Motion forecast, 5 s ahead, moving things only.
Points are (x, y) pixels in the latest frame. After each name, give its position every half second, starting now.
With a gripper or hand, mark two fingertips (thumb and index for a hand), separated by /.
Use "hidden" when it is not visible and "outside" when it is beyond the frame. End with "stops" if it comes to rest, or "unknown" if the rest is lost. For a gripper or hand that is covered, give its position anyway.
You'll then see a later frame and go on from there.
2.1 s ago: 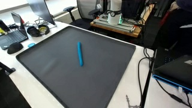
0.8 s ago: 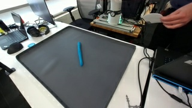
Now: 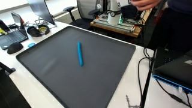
white dough scraper: (124, 1) hidden hidden hidden hidden hidden (89, 5) (87, 11) (85, 20) (84, 26) (84, 28)
human hand on the right: (132, 0)/(131, 2) outside (132, 0)/(131, 0) (143, 8)/(140, 10) (166, 26)/(162, 29) outside outside outside outside outside outside
gripper: outside outside outside outside outside (94, 2)/(95, 2) (89, 8)/(89, 8) (88, 11)/(89, 11) (86, 24)/(86, 24) (86, 29)/(86, 30) (86, 29)/(86, 30)

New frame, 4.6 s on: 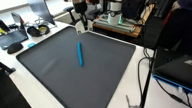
white dough scraper: (84, 27) (84, 28) (83, 31) (81, 35) (79, 37) (79, 40) (78, 42) (78, 43) (78, 44) (76, 43) (72, 42)
gripper: (86, 29)/(86, 30) (86, 30)/(86, 30) (85, 34)/(85, 34) (82, 37)/(82, 37) (81, 39)/(81, 39) (80, 42)/(80, 42) (80, 44)/(80, 44) (80, 45)/(80, 45) (80, 45)/(80, 46) (78, 46)/(78, 46) (73, 45)/(73, 45)

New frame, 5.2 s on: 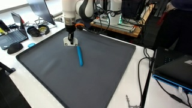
white dough scraper: (71, 42) (68, 39) (70, 36) (75, 37) (77, 40) (77, 43) (77, 45) (77, 47) (77, 47) (76, 47) (72, 46)
human hand on the left: outside outside outside outside outside outside outside (178, 0)/(178, 2) (176, 0)/(176, 2) (170, 0)/(170, 3) outside
gripper: (72, 44)/(72, 44) (70, 41)/(70, 42) (72, 38)/(72, 39) (77, 40)/(77, 41) (78, 43)/(78, 43) (78, 45)/(78, 45) (78, 47)/(78, 48) (79, 49)/(79, 49) (79, 49)/(79, 50) (78, 49)/(78, 50) (74, 49)/(74, 49)

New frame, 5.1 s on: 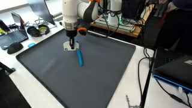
white dough scraper: (71, 46) (69, 43) (66, 39) (72, 39) (76, 42) (76, 47) (76, 50) (77, 51) (76, 52) (74, 52) (70, 50)
human hand on the left: outside outside outside outside outside outside outside (186, 0)/(188, 4) (182, 0)/(184, 6) (178, 0)/(180, 5) (177, 0)/(178, 3)
gripper: (73, 49)/(73, 49) (69, 47)/(69, 47) (67, 42)/(67, 43) (73, 42)/(73, 42) (78, 45)/(78, 46) (78, 50)/(78, 50) (78, 52)/(78, 52) (79, 53)/(79, 54) (78, 54)/(78, 54) (76, 55)/(76, 55) (71, 53)/(71, 53)

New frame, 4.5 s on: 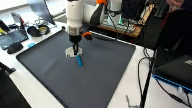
white dough scraper: (74, 52) (70, 50) (67, 49) (67, 49) (68, 48) (69, 47) (71, 49) (71, 51) (71, 52) (71, 54) (71, 55)
human hand on the left: (178, 0)/(179, 5) (177, 0)/(178, 3) (176, 0)/(177, 1) (178, 0)/(179, 1) outside outside outside (187, 0)/(188, 4) (186, 0)/(188, 5) (186, 0)/(187, 6) (184, 1)/(186, 6)
gripper: (75, 54)/(75, 55) (71, 53)/(71, 53) (67, 51)/(67, 51) (68, 52)/(68, 52) (69, 51)/(69, 51) (70, 49)/(70, 50) (73, 50)/(73, 51) (73, 53)/(73, 53) (72, 54)/(73, 54) (73, 56)/(73, 57) (73, 57)/(73, 57)

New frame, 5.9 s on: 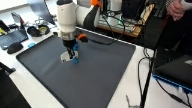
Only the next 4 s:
white dough scraper: (69, 56) (67, 58) (66, 59) (65, 57) (64, 53) (67, 52) (70, 51) (71, 51) (72, 52)
human hand on the left: (182, 2)/(184, 8) (187, 1)/(189, 7) (188, 0)/(191, 5) (188, 0)/(191, 2) outside outside (178, 0)/(179, 4) (178, 0)/(179, 4) outside
gripper: (71, 58)/(71, 58) (68, 59)/(68, 60) (68, 61)/(68, 61) (67, 60)/(67, 61) (66, 54)/(66, 54) (71, 52)/(71, 53) (72, 52)/(72, 53) (73, 54)/(73, 54) (74, 54)/(74, 54)

